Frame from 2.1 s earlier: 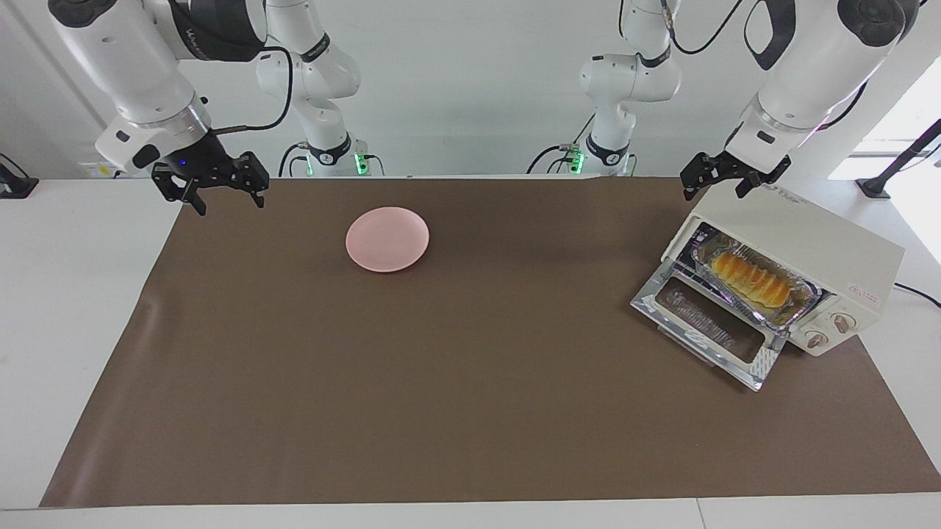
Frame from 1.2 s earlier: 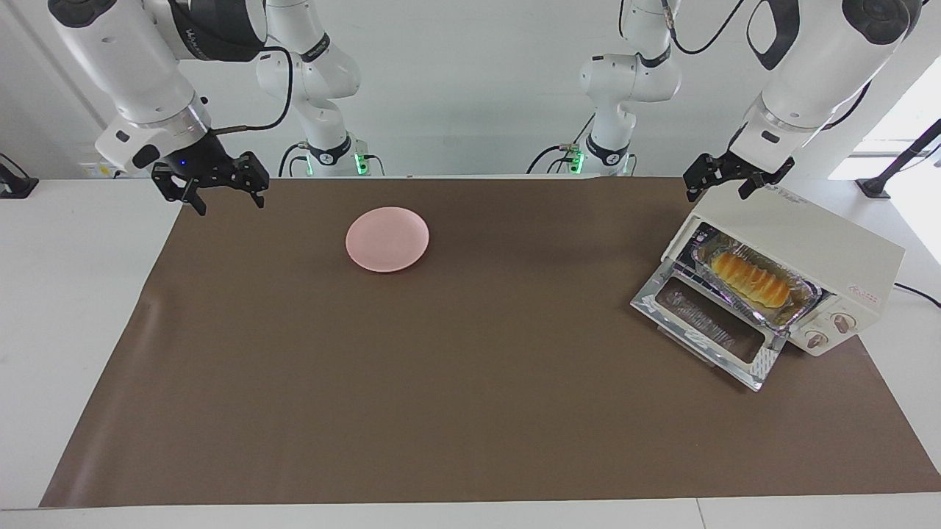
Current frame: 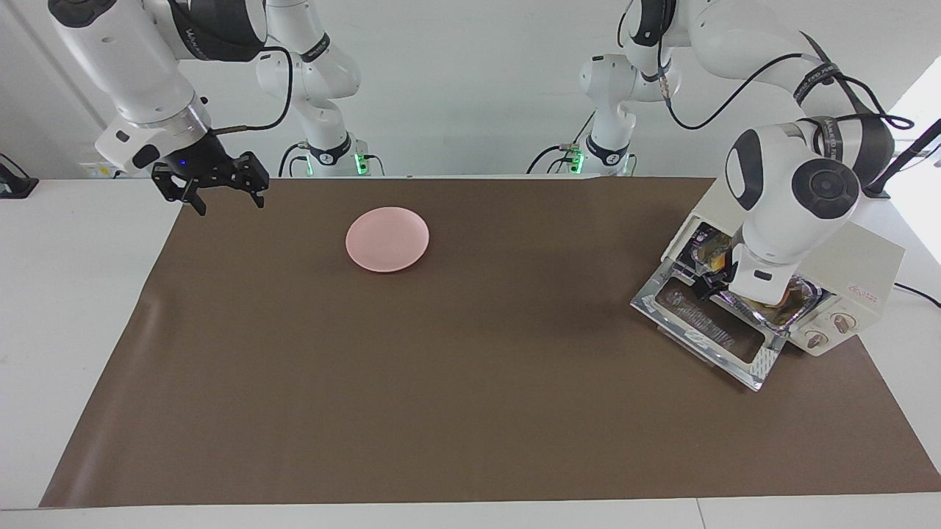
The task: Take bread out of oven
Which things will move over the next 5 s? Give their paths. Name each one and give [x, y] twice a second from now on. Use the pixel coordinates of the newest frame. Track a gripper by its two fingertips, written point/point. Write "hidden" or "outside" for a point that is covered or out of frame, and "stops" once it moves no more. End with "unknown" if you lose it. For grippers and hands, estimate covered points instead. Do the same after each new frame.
foil tray: [753, 279] [753, 279] [753, 279] [751, 288] [688, 290] [602, 290] [548, 292] [532, 292] stops
yellow ridged bread: [750, 279] [750, 279] [750, 279] [748, 288] [684, 294] [599, 297] [547, 296] [531, 298] stops
robot's left gripper: [706, 297]/[750, 279] [710, 309]/[750, 290] [702, 308]/[739, 290] [718, 301]/[726, 297] [667, 306]/[668, 306] [562, 289]/[563, 289] [514, 294]/[515, 294] [501, 298]/[501, 298] [487, 298]/[515, 292] [584, 275]/[628, 263] [710, 230]/[755, 219]
robot's right gripper: [205, 210]/[259, 204] [205, 210]/[259, 204] [205, 210]/[259, 204] [205, 210]/[259, 204] [205, 210]/[259, 204] [202, 209]/[255, 203] [201, 209]/[255, 203] [201, 208]/[255, 202] [204, 207]/[257, 201] [251, 218]/[303, 210] [373, 254]/[419, 244]

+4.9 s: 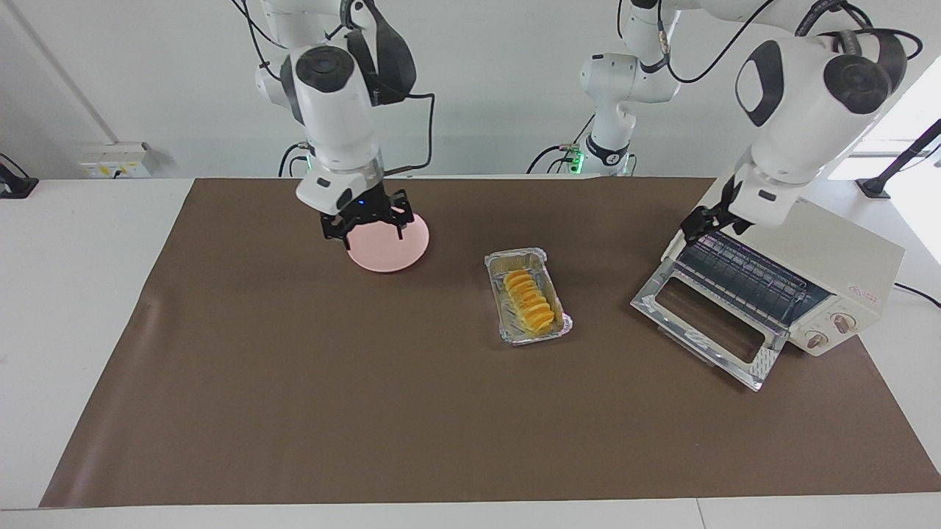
foil tray: [528, 297] [528, 297] [528, 297] [528, 297] [527, 297] [524, 294] [456, 309] [384, 335] [360, 352] stops
yellow ridged bread: [528, 301] [528, 301] [528, 301] [528, 301] [525, 301] [522, 298] [457, 313] [389, 341] [368, 358] stops
robot's left gripper: [692, 241]/[737, 230] [697, 196]/[742, 187] [698, 188]/[743, 180] [692, 196]/[737, 190] [699, 198]/[745, 193] stops
robot's right gripper: [349, 246]/[396, 237] [434, 270]/[476, 263] [467, 301]/[507, 294] [477, 312]/[508, 307] [494, 314]/[498, 313] [491, 309]/[492, 309] [423, 317]/[424, 317] [344, 346]/[345, 346] [329, 361]/[329, 361] [325, 361]/[339, 361] [316, 347]/[359, 348]

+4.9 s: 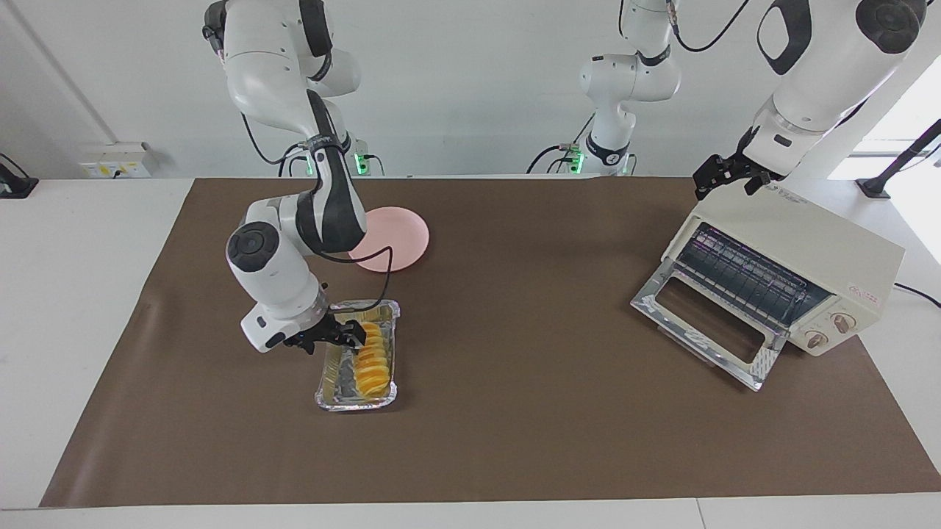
yellow ridged bread: [370, 360] [370, 360] [370, 360] [368, 361] [366, 356] [359, 327] [372, 273] [389, 238] stops
robot's right gripper: [313, 351]/[353, 352] [338, 345]/[381, 345] [343, 353]/[384, 354] [354, 357]/[377, 358] [361, 354]/[367, 354] [355, 328]/[360, 329] [367, 264]/[372, 264] [390, 232]/[395, 233] [387, 234]/[391, 234] [383, 235]/[394, 236] [372, 226]/[410, 228]

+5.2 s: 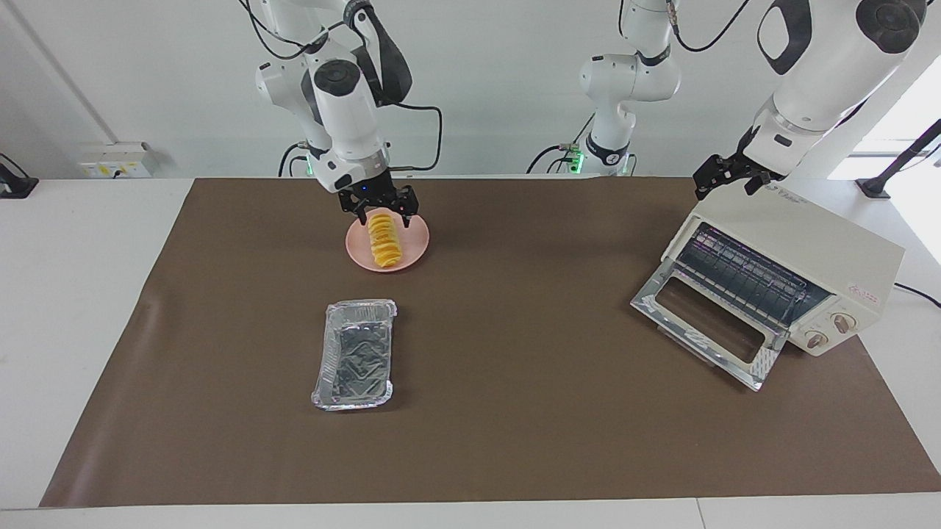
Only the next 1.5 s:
robot's right gripper: [364, 223]/[404, 225] [270, 209]/[319, 203] [197, 173]/[253, 171] [200, 192]/[254, 190]

